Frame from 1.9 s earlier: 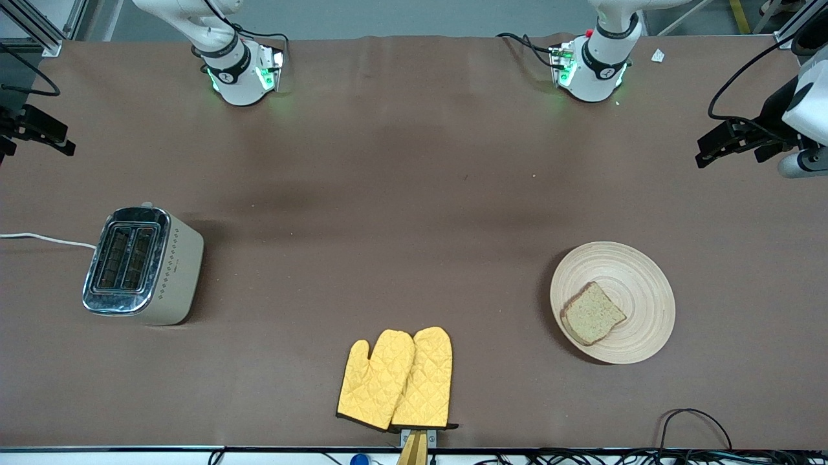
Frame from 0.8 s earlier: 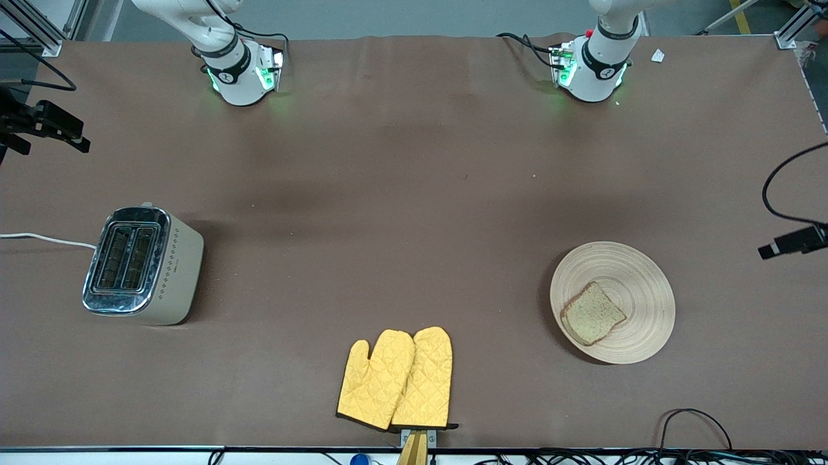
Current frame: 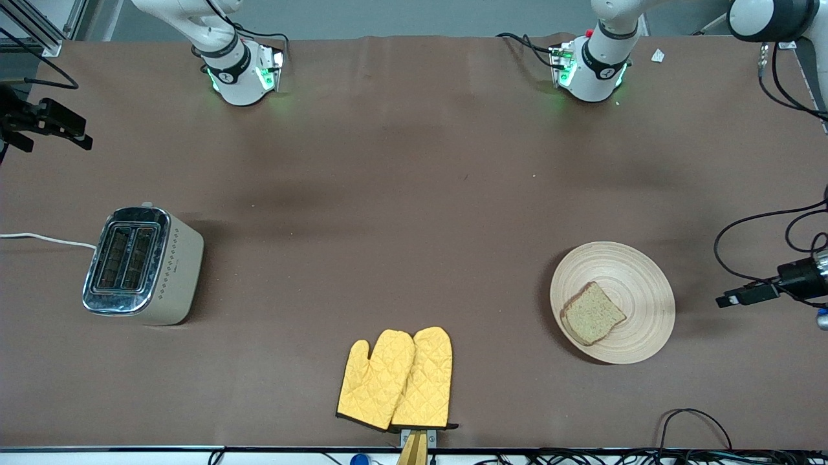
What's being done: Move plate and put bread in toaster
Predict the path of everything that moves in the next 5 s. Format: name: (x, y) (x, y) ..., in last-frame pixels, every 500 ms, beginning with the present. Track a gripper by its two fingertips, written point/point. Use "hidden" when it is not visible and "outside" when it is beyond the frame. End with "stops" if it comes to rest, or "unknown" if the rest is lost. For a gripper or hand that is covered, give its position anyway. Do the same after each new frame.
round wooden plate: (612, 302) (612, 302) (612, 302) (608, 302) (598, 300) (556, 281) (476, 255) (403, 246) (367, 248) stops
slice of bread: (593, 314) (593, 314) (593, 314) (587, 314) (577, 314) (532, 292) (448, 261) (377, 253) (343, 258) stops
robot's left gripper: (720, 303)/(727, 297) (687, 308)/(689, 304) (670, 310)/(672, 309) (662, 310)/(663, 311) (660, 309)/(661, 309) (624, 303)/(624, 304) (522, 278)/(523, 279) (436, 271)/(437, 272) (410, 269)/(413, 271) (461, 311)/(482, 310) (587, 329)/(622, 324)
robot's right gripper: (34, 147)/(89, 145) (40, 145)/(94, 142) (46, 137)/(99, 133) (46, 137)/(99, 133) (22, 122)/(74, 120) (32, 115)/(82, 113) (64, 137)/(111, 133) (107, 182)/(148, 177) (162, 224)/(202, 215) (242, 251)/(278, 244) (283, 257)/(314, 252)

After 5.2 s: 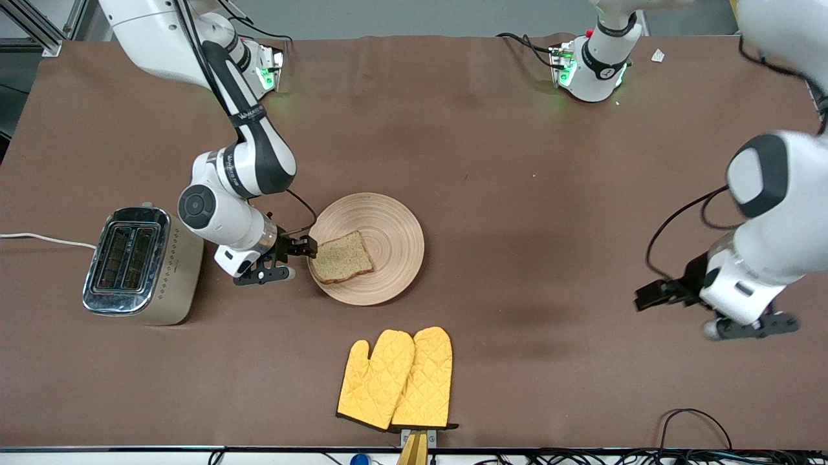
slice of bread: (340, 258) (340, 258) (340, 258) (340, 258) (333, 257) (321, 255) (256, 242) (191, 231) (139, 245) (111, 255) (114, 256)
robot's left gripper: (638, 307)/(681, 302) (735, 215)/(789, 207) (749, 175)/(805, 167) (740, 175)/(796, 168) (744, 174)/(801, 168) (744, 172)/(801, 167) (744, 172)/(801, 166) (742, 174)/(798, 169) (745, 176)/(800, 171) (745, 176)/(796, 171) (734, 177)/(784, 171)
robot's right gripper: (286, 259)/(313, 255) (304, 261)/(326, 257) (306, 262)/(323, 259) (308, 263)/(319, 261) (312, 263)/(314, 263) (293, 253)/(294, 253) (232, 232)/(233, 232) (158, 211)/(159, 212) (114, 215)/(116, 216) (76, 227)/(78, 228) (86, 231)/(88, 232)

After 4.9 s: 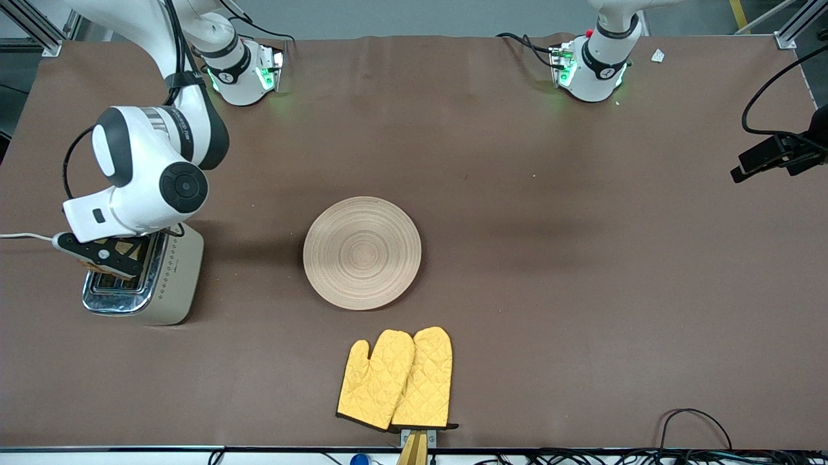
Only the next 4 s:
slice of bread: (114, 256) (115, 259) (116, 261) (124, 268) hidden hidden (131, 262) stops
robot's left gripper: (736, 177)/(786, 171) (730, 177)/(781, 171) (726, 177)/(780, 171) (726, 177)/(780, 171) (728, 177)/(782, 171) (730, 178)/(783, 172) (724, 179)/(778, 173) (712, 181)/(772, 177) (703, 178)/(760, 180)
robot's right gripper: (85, 230)/(87, 231) (90, 235)/(92, 236) (87, 238)/(88, 239) (99, 251)/(101, 251) (111, 254)/(116, 256) (130, 250)/(167, 264) (121, 236)/(167, 255) (15, 158)/(70, 172) (9, 101)/(66, 104)

